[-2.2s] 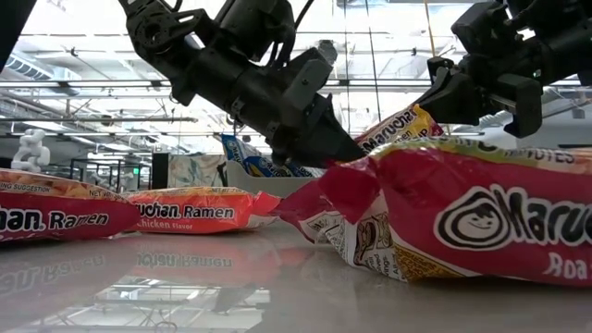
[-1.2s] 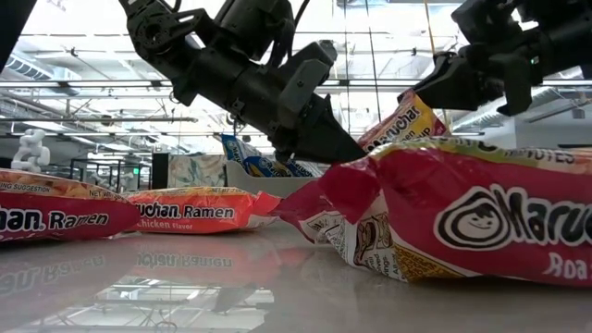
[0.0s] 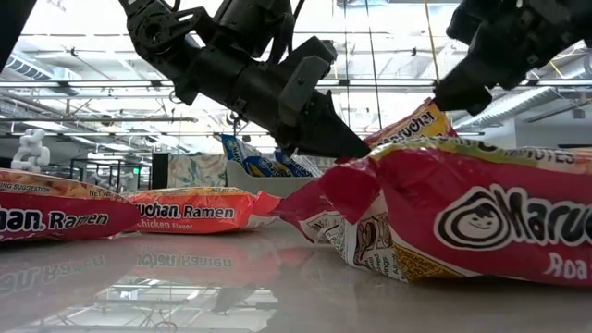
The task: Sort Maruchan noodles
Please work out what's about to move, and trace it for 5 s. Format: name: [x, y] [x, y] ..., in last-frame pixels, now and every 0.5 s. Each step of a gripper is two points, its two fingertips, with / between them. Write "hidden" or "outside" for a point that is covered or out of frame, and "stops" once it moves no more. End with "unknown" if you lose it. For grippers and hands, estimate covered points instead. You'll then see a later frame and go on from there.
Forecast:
red and yellow Maruchan roast beef ramen packet: [407, 148] [407, 153] [405, 157] [408, 153] [408, 160] [407, 162] [406, 161] hidden hidden hidden hidden
robot's left gripper: [365, 155]/[369, 153] [367, 154]/[370, 151] [371, 147]/[374, 144] [370, 149]/[373, 147] [375, 139]/[378, 137] [375, 138]/[378, 135] [366, 126]/[373, 114] [316, 76]/[321, 58] [313, 85]/[315, 73] [317, 85]/[319, 76] [316, 86]/[318, 78]
robot's right gripper: [433, 100]/[426, 115] [429, 130]/[418, 138] [423, 138]/[411, 145] [433, 151]/[419, 159] [426, 135]/[416, 141] [425, 141]/[422, 142] [417, 124]/[414, 126] [410, 85]/[408, 88] [432, 116]/[425, 123] [475, 163]/[468, 167] [509, 146]/[498, 156]

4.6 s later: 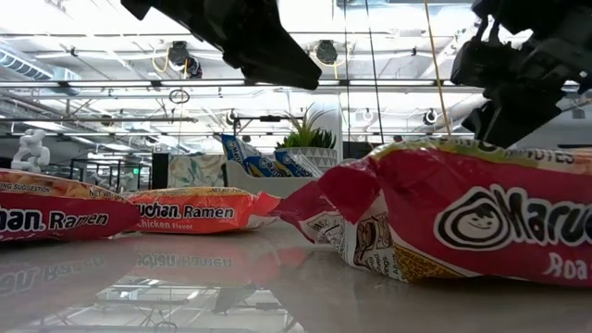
red and yellow Maruchan roast beef ramen packet: hidden hidden hidden hidden hidden hidden hidden [477, 131] [436, 87] [419, 46] [418, 38]
robot's left gripper: [317, 85]/[319, 76] [313, 88]/[315, 81] [301, 89]/[305, 79] [308, 81]/[313, 70] [307, 78]/[313, 65] [307, 78]/[313, 65] [321, 42]/[325, 27] [330, 24]/[336, 13] [364, 54]/[393, 84] [377, 59]/[399, 108] [372, 52]/[399, 94]
robot's right gripper: [478, 164]/[471, 168] [540, 152]/[526, 163] outside/[584, 228] outside [590, 267]/[575, 255] [565, 253]/[559, 250] [516, 167]/[516, 167] [466, 95]/[466, 95] [438, 50]/[438, 50] [416, 1]/[416, 1] [407, 11]/[407, 11]

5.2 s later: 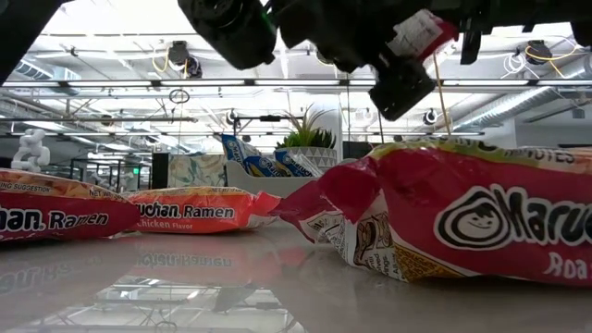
red and yellow Maruchan roast beef ramen packet: [416, 37] [400, 55] [392, 76] [398, 85] [398, 79] [398, 77] [401, 76] [404, 78] [402, 78] [386, 80] [368, 69]
robot's left gripper: [375, 43]/[403, 78] [368, 25]/[395, 62] [342, 28]/[375, 55] [342, 26]/[375, 48] [351, 1]/[385, 3] outside [349, 65]/[382, 64] [372, 89]/[400, 84] [384, 75]/[401, 72] [368, 84]/[378, 85] [343, 79]/[349, 79]
robot's right gripper: [405, 16]/[405, 16] [405, 40]/[405, 40] [405, 52]/[405, 52] [405, 42]/[405, 42] [407, 33]/[407, 33] [407, 30]/[407, 30] [408, 30]/[408, 30] [408, 31]/[408, 31] [408, 31]/[408, 31] [410, 27]/[410, 30] [424, 43]/[416, 56]

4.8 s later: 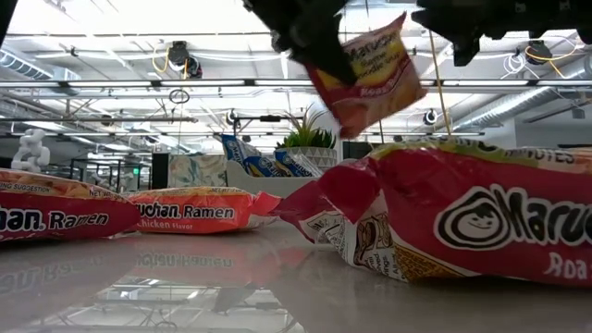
red and yellow Maruchan roast beef ramen packet: [365, 77] [372, 57] [376, 56] [376, 57] [377, 58] [378, 58] [379, 57] [377, 34] [375, 6] [367, 0] [394, 45]
robot's left gripper: [346, 78]/[352, 79] [352, 63]/[357, 60] [357, 59]/[363, 56] [356, 61]/[361, 57] [359, 58]/[364, 54] [362, 55]/[367, 50] [362, 55]/[367, 50] [341, 28]/[364, 4] outside [219, 9]/outside [207, 14]/[207, 2]
robot's right gripper: [417, 6]/[412, 19] [419, 53]/[407, 65] [421, 57]/[400, 69] [418, 40]/[399, 53] [409, 43]/[385, 67] [401, 48]/[384, 64] [395, 53]/[386, 60] [395, 42]/[387, 49] outside outside [397, 38]/[398, 39]

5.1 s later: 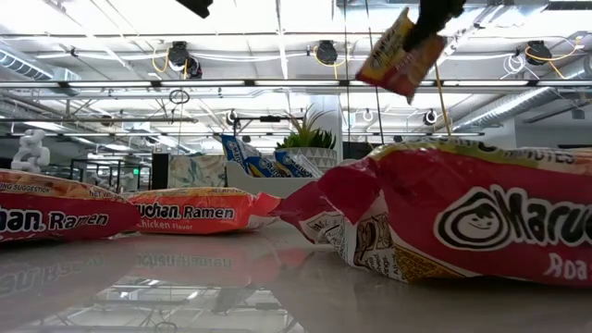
red and yellow Maruchan roast beef ramen packet: [401, 56] [428, 96] [448, 127] [453, 145] [453, 157] hidden hidden hidden hidden hidden hidden
robot's left gripper: [209, 17]/[212, 7] [212, 21]/[218, 12] [199, 52]/[200, 53] [197, 54]/[195, 54] [196, 54]/[195, 53] stops
robot's right gripper: [403, 49]/[403, 49] [434, 101]/[431, 98] [450, 128]/[444, 125] [460, 147]/[456, 146] [463, 157]/[458, 156] [458, 158]/[454, 156] [457, 160]/[453, 154] [454, 145]/[451, 141] [492, 169]/[484, 164] [486, 183]/[480, 175] [497, 168]/[493, 159]

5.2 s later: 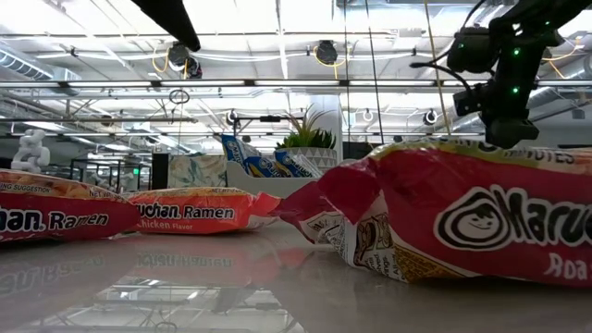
robot's left gripper: [200, 51]/[199, 48] [200, 51]/[198, 48] [200, 51]/[198, 49] [200, 51]/[199, 49] [200, 51]/[199, 49] [200, 51]/[199, 48] [200, 51]/[199, 48] [200, 51]/[198, 49] [199, 50]/[197, 47] [198, 49]/[196, 46] [206, 45]/[207, 37]
robot's right gripper: [491, 156]/[488, 147] [510, 165]/[506, 157] [494, 162]/[492, 155] [498, 148]/[497, 139] [495, 152]/[494, 146] [478, 149]/[478, 143] [487, 167]/[485, 159] [489, 166]/[488, 158] [507, 166]/[506, 158] [503, 165]/[504, 157] [475, 123]/[482, 125]

